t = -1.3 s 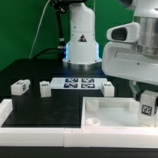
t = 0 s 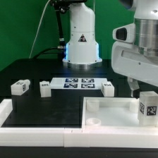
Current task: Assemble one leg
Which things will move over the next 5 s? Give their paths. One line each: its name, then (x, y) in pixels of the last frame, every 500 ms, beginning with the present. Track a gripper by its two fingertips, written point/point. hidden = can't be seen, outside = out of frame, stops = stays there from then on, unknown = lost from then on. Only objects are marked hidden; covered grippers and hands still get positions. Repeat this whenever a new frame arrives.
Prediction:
gripper: (139, 98)/outside (136, 102)/outside (134, 104)/outside (141, 104)/(156, 104) (140, 102)/(153, 107) (141, 101)/(149, 108) (137, 99)/(157, 111) (132, 103)/outside (135, 105)/outside (136, 106)/outside (141, 105)/(155, 105)

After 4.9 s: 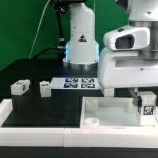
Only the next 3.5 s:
white table leg with tags: (146, 109) (147, 109) (148, 110) (148, 110) (148, 110) (148, 110) (148, 110) (142, 109)
white square tabletop: (117, 113) (117, 112) (118, 112) (118, 113) (118, 113) (118, 113) (118, 113) (113, 113)
gripper: (141, 105)/(155, 105) (138, 105)/(151, 108) (140, 102)/(148, 109) (136, 99)/(154, 113) (133, 103)/outside (135, 107)/outside (132, 109)/outside (139, 107)/(152, 106)

